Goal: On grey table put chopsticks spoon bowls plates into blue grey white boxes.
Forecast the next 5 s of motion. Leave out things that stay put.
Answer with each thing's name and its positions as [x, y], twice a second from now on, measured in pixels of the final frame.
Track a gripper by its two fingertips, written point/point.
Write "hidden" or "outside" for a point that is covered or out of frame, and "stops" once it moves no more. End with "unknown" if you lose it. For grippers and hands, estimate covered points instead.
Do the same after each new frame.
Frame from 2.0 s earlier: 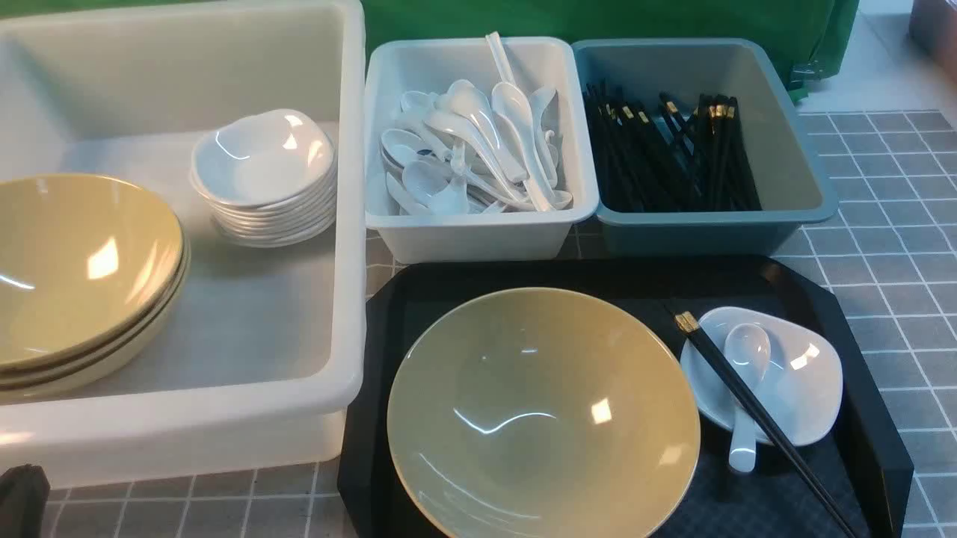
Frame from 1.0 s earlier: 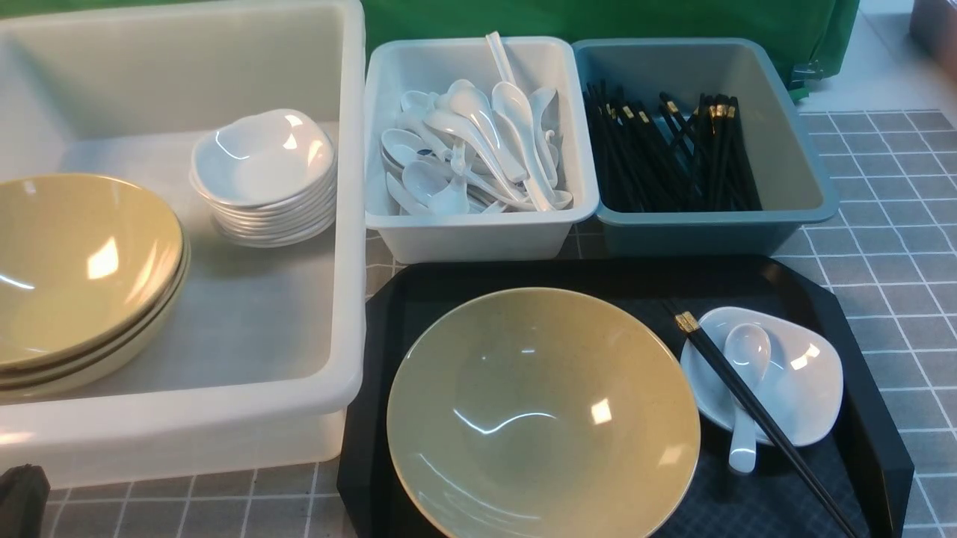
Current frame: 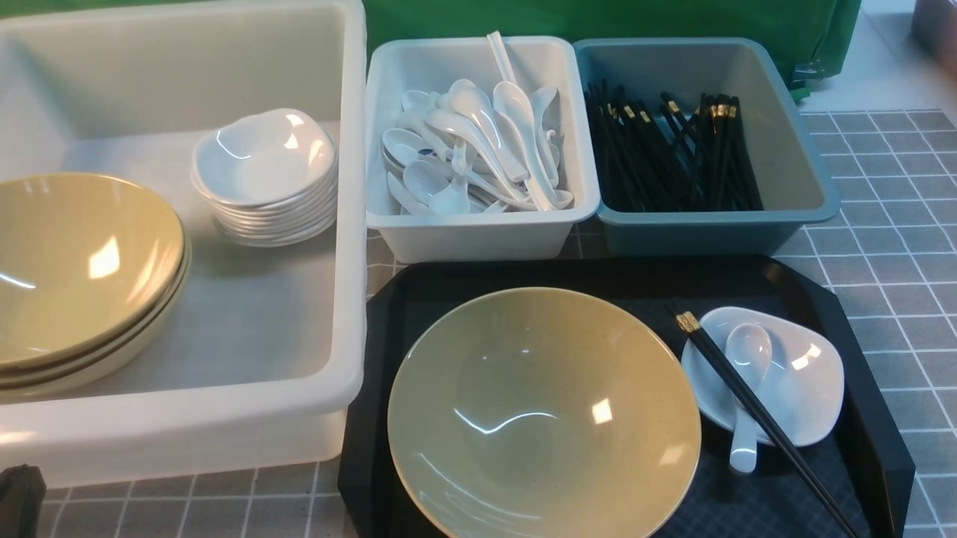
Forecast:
black chopsticks with gold ends: [769, 426] [769, 426] [769, 426] [769, 426] [769, 426] [770, 424] [775, 412] [781, 400] [756, 194] [716, 71] [709, 157]
robot's left gripper: [30, 487]/[30, 487] [22, 439]/[22, 439] [8, 418]/[7, 418] [17, 309]/[17, 309] [188, 373]/[188, 373] [479, 363]/[479, 363] [511, 358]/[511, 359] [521, 339]/[521, 339] [502, 186]/[502, 186] [546, 59]/[546, 59] [535, 58]/[535, 58]
robot's right gripper: outside outside outside outside [925, 341]/[929, 340] [781, 393]/[796, 380] [721, 419]/[760, 391] [733, 405]/[747, 395] [718, 141]/[736, 133] [687, 10]/[704, 10] [706, 117]/[758, 113]

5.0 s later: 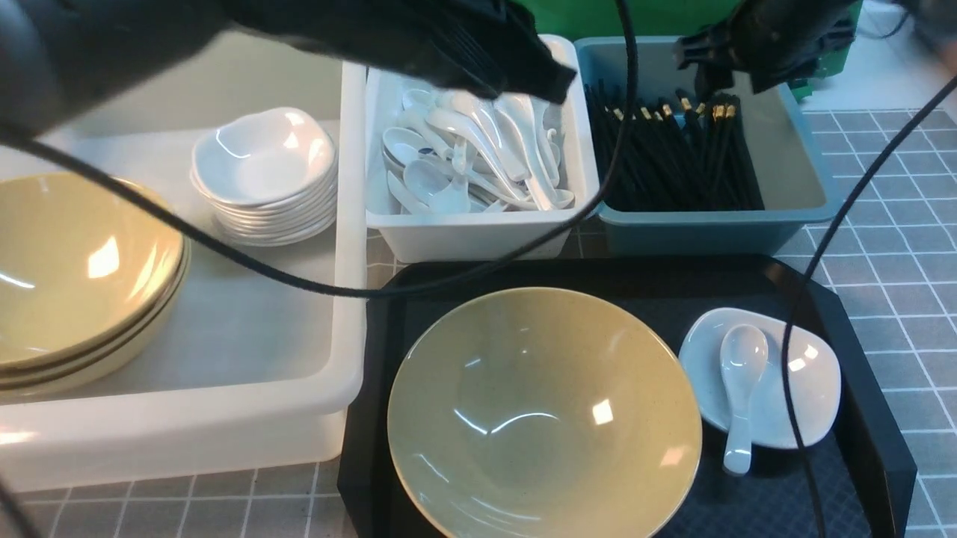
white soup spoon: [742, 393] [742, 393] [742, 393] [743, 403] [745, 385] [721, 234] [586, 85] [535, 138] stops
large tan bowl: [544, 417] [544, 417] [544, 417] [544, 417] [544, 417] [544, 417] [544, 417] [544, 417] [544, 417] [548, 421] [536, 332]
robot's left gripper: [535, 58]/[535, 58] [474, 141]/[474, 141] [513, 219]/[514, 219] [519, 209]/[519, 209] [519, 205]/[519, 206] [369, 128]/[370, 128] [331, 116]/[331, 116] [341, 139]/[343, 140] [428, 245]/[472, 283] [495, 292]/[528, 338] [492, 281]/[493, 282]
robot's right gripper: [706, 117]/[758, 113] [766, 264]/[831, 243] [755, 405]/[824, 401] [721, 417]/[786, 417] [731, 443]/[758, 440] [721, 259]/[747, 252] [540, 77]/[563, 76] [519, 105]/[580, 94] [636, 144]/[668, 130] [776, 325]/[791, 313] [774, 317]/[789, 304]

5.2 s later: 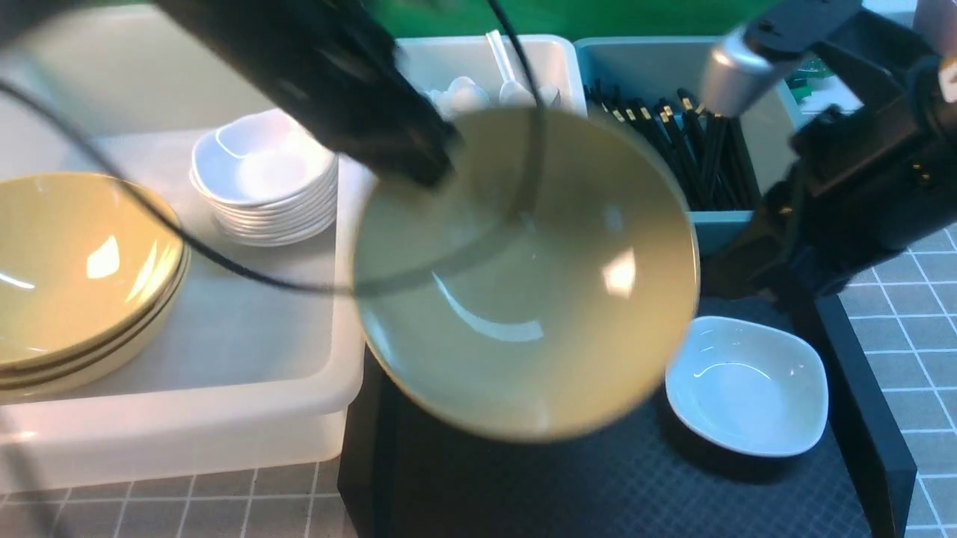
large tan bowl: [526, 272] [63, 108] [56, 214] [55, 255] stops
small white dish: [746, 386] [746, 386] [746, 386] [746, 386] [746, 386] [746, 386] [746, 387] [727, 356] [380, 40] [225, 93] [250, 146]
robot's left gripper: [428, 163]/[429, 164] outside outside outside [236, 123]/[285, 130] [615, 297]/[661, 325] [678, 320]/[721, 344] [705, 296]/[706, 297] outside [178, 74]/[180, 74] [169, 114]/[226, 114]
robot's right gripper: [727, 319]/[740, 304] [588, 322]/[598, 296] [611, 308]/[622, 281] [610, 306]/[619, 278] [713, 267]/[730, 244] outside outside outside [683, 269]/[686, 265] [584, 307]/[587, 303] [581, 306]/[584, 302]

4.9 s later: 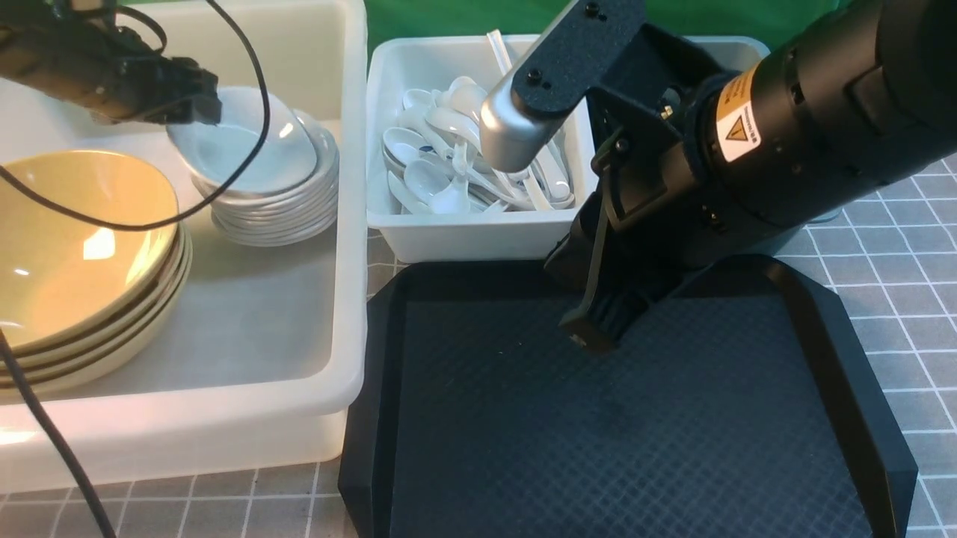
small white dish: [241, 140] [264, 154] stops
robot's left gripper: [179, 112]/[218, 112] [187, 103]/[228, 104] [72, 56]/[72, 56] outside outside outside outside outside outside outside [8, 402]/[9, 402]
robot's right gripper: [583, 307]/[585, 303] [592, 314]/[595, 310] [629, 257]/[632, 253] [771, 230]/[775, 224] [869, 265]/[873, 257] [864, 294]/[868, 286] outside outside stops

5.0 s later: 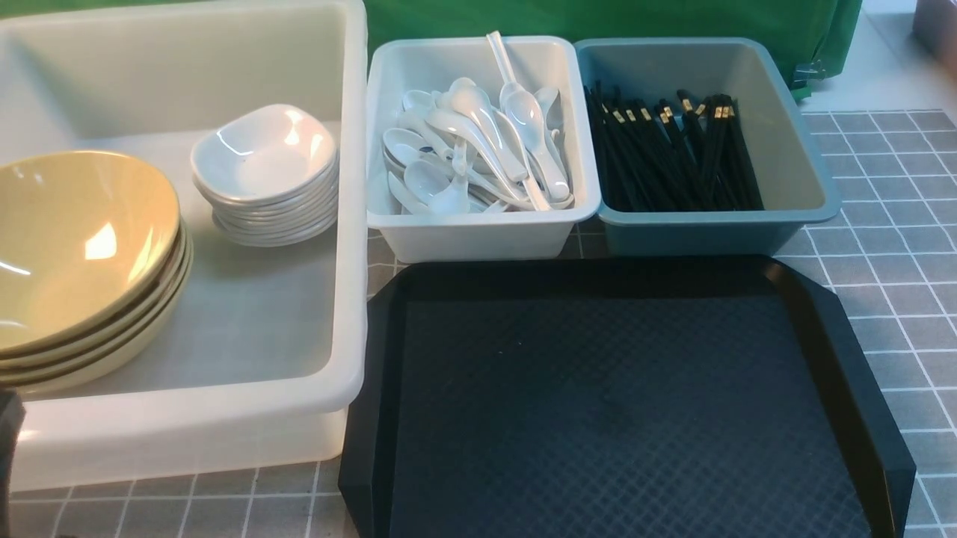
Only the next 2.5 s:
robot's left gripper: [5, 407]/[5, 407] [35, 485]/[36, 485] [43, 485]/[43, 485] stops

